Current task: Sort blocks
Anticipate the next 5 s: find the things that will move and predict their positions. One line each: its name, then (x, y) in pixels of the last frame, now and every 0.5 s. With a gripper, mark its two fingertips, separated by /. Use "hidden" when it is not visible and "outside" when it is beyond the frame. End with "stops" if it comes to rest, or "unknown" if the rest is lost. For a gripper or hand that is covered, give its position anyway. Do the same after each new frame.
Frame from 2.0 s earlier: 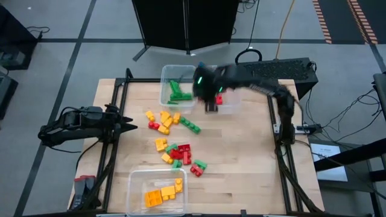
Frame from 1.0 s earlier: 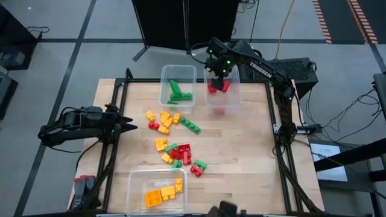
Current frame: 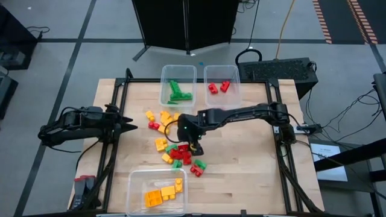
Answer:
red block: (184, 148) (184, 148) (184, 148) (187, 146) (196, 127) (212, 88) hidden hidden (227, 96) stops
robot's right gripper: (186, 150)/(183, 141) (185, 153)/(184, 143) (184, 150)/(185, 145) (187, 149)/(187, 145) (195, 132)/(195, 127) (215, 88)/(217, 84) (216, 87)/(221, 79) (202, 127)/(202, 118) (198, 157)/(200, 147) (200, 168)/(202, 158) (199, 164)/(201, 154)

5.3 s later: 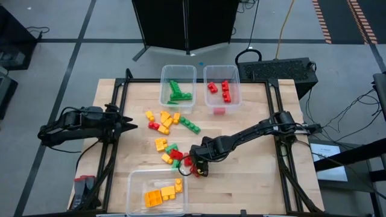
red block: (195, 171) (196, 170) (198, 168) (203, 163) (201, 161) stops
small green block: hidden hidden hidden hidden hidden (193, 105) (184, 96) (184, 104) (185, 110) stops
robot's right gripper: (198, 165)/(200, 155) (200, 165)/(202, 157) (201, 162)/(202, 160) (210, 151)/(210, 149) (208, 134)/(209, 132) (193, 102)/(195, 100) (185, 92)/(187, 91) (182, 94)/(185, 89) (197, 127)/(199, 121) (193, 131)/(195, 126) (193, 135)/(196, 131)

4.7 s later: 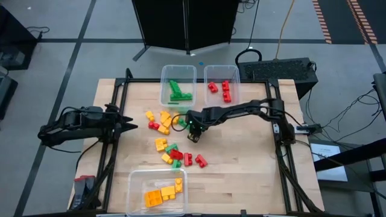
long green block: (188, 125) (188, 131) (184, 116) (180, 83) (177, 89) (180, 86) stops
long green block: (176, 89) (176, 89) (176, 89) (176, 89) (176, 90) (180, 97) stops
small yellow block: (150, 115) (150, 115) (150, 115) (150, 115) (150, 115) (150, 115) (150, 115) (151, 118) hidden hidden (163, 133)
small yellow block: (163, 130) (163, 130) (163, 130) (163, 130) (163, 130) (163, 130) (163, 130) (163, 130) (167, 132) (182, 139) (182, 139)
large yellow block: (165, 116) (165, 116) (165, 116) (165, 116) (165, 116) (165, 116) (165, 116) (165, 116) (171, 120) (194, 133) (194, 133)
small yellow block: (168, 122) (168, 122) (168, 122) (168, 122) (168, 122) (168, 122) (168, 122) (168, 122) (173, 126) (195, 142) (195, 142)
small yellow block: (176, 118) (176, 118) (176, 118) (176, 118) (176, 118) (176, 118) (176, 118) (176, 118) (180, 118) (194, 120) (194, 120)
robot's left gripper: (133, 120)/(135, 124) (134, 120)/(135, 125) (134, 121)/(135, 125) (134, 121)/(135, 125) (134, 121)/(135, 125) (132, 115)/(136, 117) (134, 114)/(134, 114) (140, 112)/(140, 112) (167, 122)/(167, 122) (177, 128)/(177, 128) (136, 120)/(136, 120)
robot's right gripper: (193, 132)/(196, 127) (194, 137)/(196, 133) (191, 132)/(193, 128) (184, 93)/(187, 91) (183, 93)/(188, 88) (177, 88)/(179, 84) (201, 72)/(201, 71) (212, 87)/(212, 87) (215, 105)/(215, 105) (217, 108)/(217, 108) (217, 110)/(217, 110)

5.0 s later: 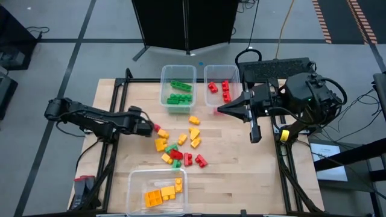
red block: (156, 127) (171, 127) (184, 127) stops
small yellow block: (163, 133) (171, 136) (178, 139) stops
large yellow block: (194, 133) (195, 133) (196, 133) (196, 133) hidden hidden hidden hidden (187, 139) (175, 148) (159, 173)
robot's left gripper: (138, 119)/(138, 119) (162, 130)/(162, 130) (188, 140)/(188, 140) (154, 115)/(154, 115) (144, 110)/(144, 110) (133, 103)/(133, 103) (135, 108)/(135, 108) (136, 109)/(136, 109) (136, 109)/(136, 109) (137, 113)/(137, 113) (137, 115)/(137, 115)
robot's right gripper: (217, 110)/(217, 110) (217, 110)/(217, 110) (219, 110)/(219, 110) (201, 131)/(201, 128) (197, 141)/(195, 130) (198, 137)/(196, 127) (199, 139)/(199, 130) (200, 140)/(200, 134) (195, 146)/(195, 141) (175, 157)/(176, 150) (160, 183)/(160, 174)

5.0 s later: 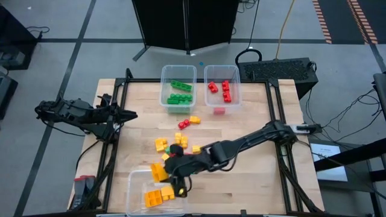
large yellow block: (159, 172) (160, 185) (162, 184) (166, 188) stops
small yellow block: (197, 148) (197, 148) (197, 148) (197, 148) hidden (197, 148) (197, 148) (197, 149) (193, 152) (180, 162) (167, 172)
robot's right gripper: (161, 180)/(160, 172) (163, 198)/(163, 189) (166, 194)/(165, 185) (168, 191)/(166, 179) (190, 150)/(191, 138) (198, 142)/(197, 131) (193, 149)/(192, 138) (193, 152)/(192, 142) (195, 152)/(195, 146) (191, 144)/(191, 140) (157, 163)/(156, 157)

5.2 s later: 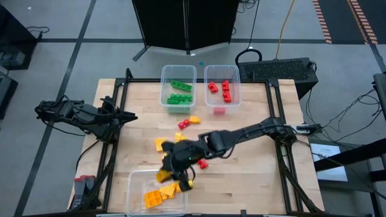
red block: (202, 162) (202, 162) (202, 162) hidden hidden hidden hidden hidden hidden hidden (217, 85)
small yellow block: (163, 175) (164, 193) (160, 202) stops
robot's right gripper: (160, 179)/(158, 174) (162, 194)/(159, 182) (194, 155)/(196, 143) (201, 161)/(205, 151) (199, 163)/(204, 155) (202, 163)/(205, 158) (201, 161)/(204, 156) (192, 144)/(196, 139) (211, 94)/(217, 91) (215, 84)/(223, 81) (204, 94)/(212, 85)

